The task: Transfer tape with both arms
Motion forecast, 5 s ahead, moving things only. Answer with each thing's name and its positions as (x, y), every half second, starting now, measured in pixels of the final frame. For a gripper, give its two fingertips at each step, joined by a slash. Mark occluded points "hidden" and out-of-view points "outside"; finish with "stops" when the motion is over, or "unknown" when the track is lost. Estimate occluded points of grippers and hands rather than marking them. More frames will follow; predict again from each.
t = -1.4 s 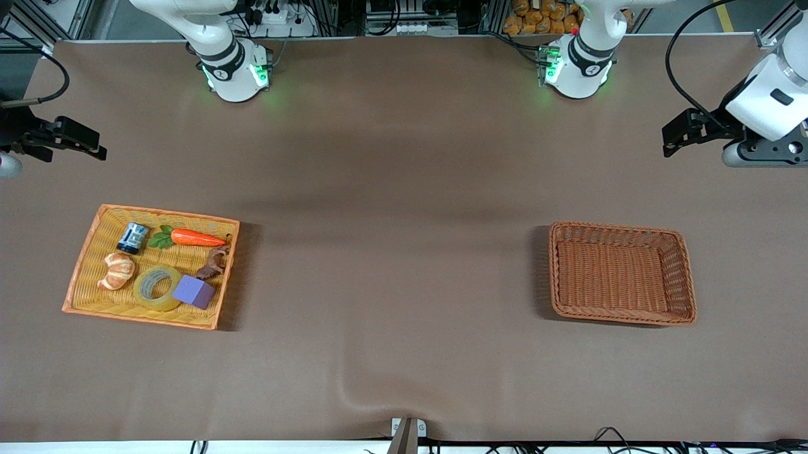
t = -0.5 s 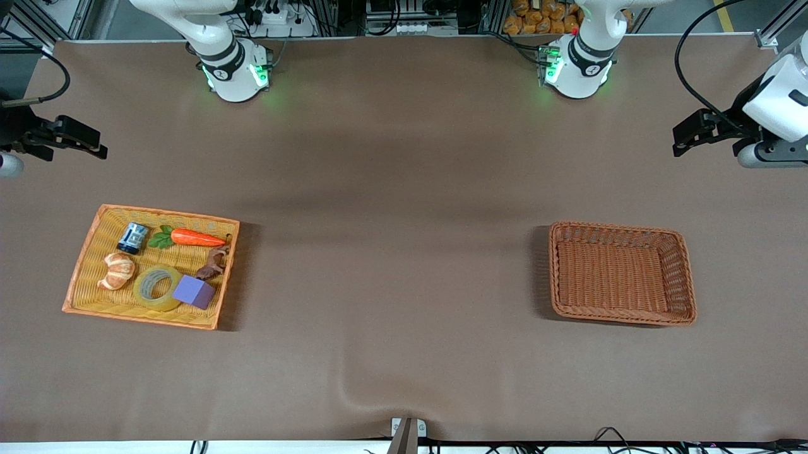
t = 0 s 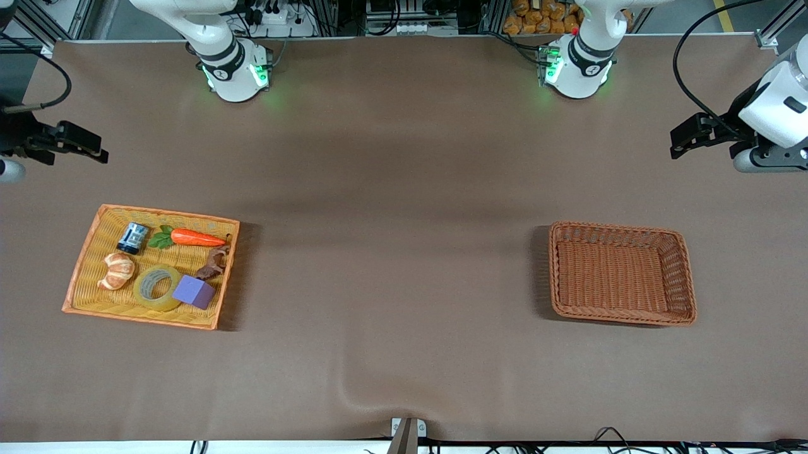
yellow tape roll: (159, 288) (159, 288) (159, 288) (159, 288) (159, 288) (157, 287) (149, 287) (131, 283) (146, 272) (275, 251) (368, 235)
robot's right gripper: (56, 160)/(105, 159) (75, 202)/(121, 201) (69, 243)/(106, 249) (102, 272)/(136, 276) (116, 282)/(149, 285) (135, 280)/(156, 281) (139, 284)/(147, 284) (97, 285)/(105, 284) (115, 277)/(125, 275) (258, 246)/(268, 246) (351, 230)/(360, 231)

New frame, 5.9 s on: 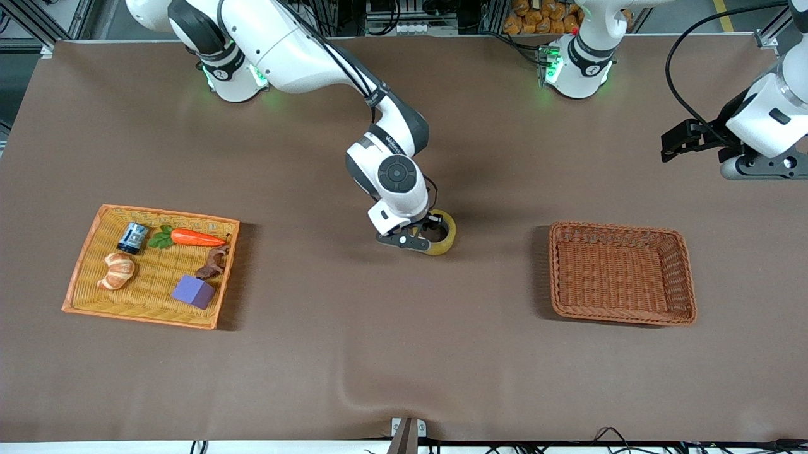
yellow tape roll: (434, 232) (432, 232) (432, 232) (432, 232) (432, 232) (432, 233) (431, 234) (442, 238) (504, 258) (561, 265) (616, 269)
robot's left gripper: (665, 158)/(717, 158) (659, 161)/(711, 162) (578, 191)/(625, 195) (487, 203)/(529, 202) (442, 210)/(479, 208) (432, 222)/(465, 218) (435, 231)/(455, 228) (442, 232)/(450, 231) (507, 256)/(516, 255) (617, 266)/(627, 267) (631, 273)/(639, 275)
robot's right gripper: (411, 225)/(424, 227) (380, 232)/(414, 241) (277, 266)/(314, 272) (142, 257)/(182, 257) (71, 197)/(117, 193) (29, 176)/(82, 171) (22, 174)/(75, 169) (15, 174)/(69, 169) (13, 173)/(68, 169) (13, 172)/(67, 168) (14, 166)/(67, 166)

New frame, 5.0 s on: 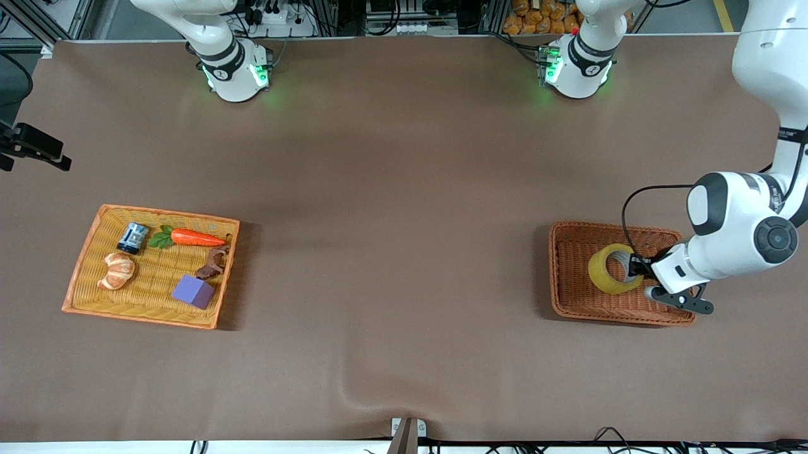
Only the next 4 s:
robot's left gripper: (631, 273)/(639, 275) (629, 280)/(637, 283) (631, 283)/(658, 294) (653, 247)/(703, 254) (675, 204)/(732, 207) (684, 188)/(740, 189) (684, 182)/(739, 183) (682, 168)/(737, 169) (682, 163)/(736, 165)

